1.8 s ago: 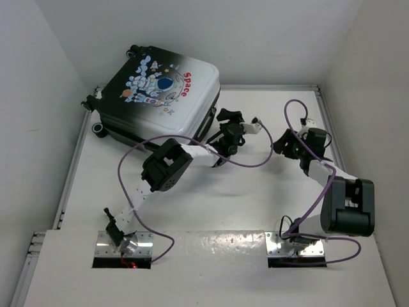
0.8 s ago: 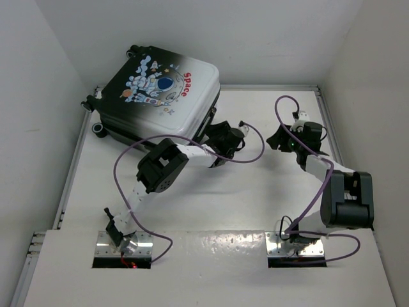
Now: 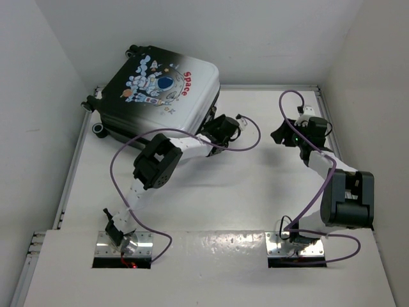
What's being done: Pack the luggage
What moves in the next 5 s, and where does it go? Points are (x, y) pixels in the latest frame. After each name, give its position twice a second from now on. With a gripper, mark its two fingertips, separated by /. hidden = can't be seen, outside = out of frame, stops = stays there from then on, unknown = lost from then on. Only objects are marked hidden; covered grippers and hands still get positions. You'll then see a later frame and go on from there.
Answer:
black and white space-print suitcase: (157, 98) (158, 98) (158, 98) (157, 98) (155, 100) (152, 104) stops
robot's left gripper: (206, 122)/(212, 130) (208, 121)/(210, 123) (207, 120)/(214, 129) (206, 121)/(213, 133) (204, 129)/(208, 133) (191, 150)/(193, 152) (190, 149)/(190, 152) (190, 148)/(191, 151) stops
robot's right gripper: (273, 133)/(282, 134) (273, 133)/(282, 134) (271, 133)/(280, 134) (269, 135)/(278, 136) (269, 134)/(278, 135) (263, 126)/(271, 126) (231, 131)/(238, 129) (215, 131)/(220, 125) (198, 124)/(203, 117) (194, 134)/(197, 127) (201, 126)/(201, 126)

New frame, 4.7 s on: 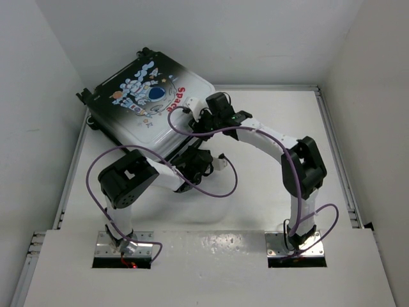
robot's right gripper: (196, 133)/(199, 128) (207, 121)/(208, 120) (218, 121)/(219, 120) (220, 122)/(221, 122) (223, 120)/(223, 119) (253, 120)/(253, 120) (233, 132)/(238, 130) (219, 121)/(222, 119) (209, 121)/(213, 118) (208, 122)/(211, 120) (208, 122)/(208, 122)

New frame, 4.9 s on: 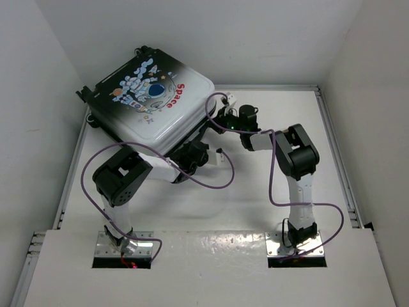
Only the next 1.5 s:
black and white space-print suitcase: (151, 104) (144, 106) (140, 107) (139, 106)
robot's left gripper: (189, 142)/(190, 146) (171, 153)/(170, 158) (158, 155)/(155, 160) (165, 142)/(159, 162)
robot's right gripper: (207, 122)/(207, 122) (211, 122)/(211, 122) (201, 112)/(201, 112) (214, 113)/(221, 107)

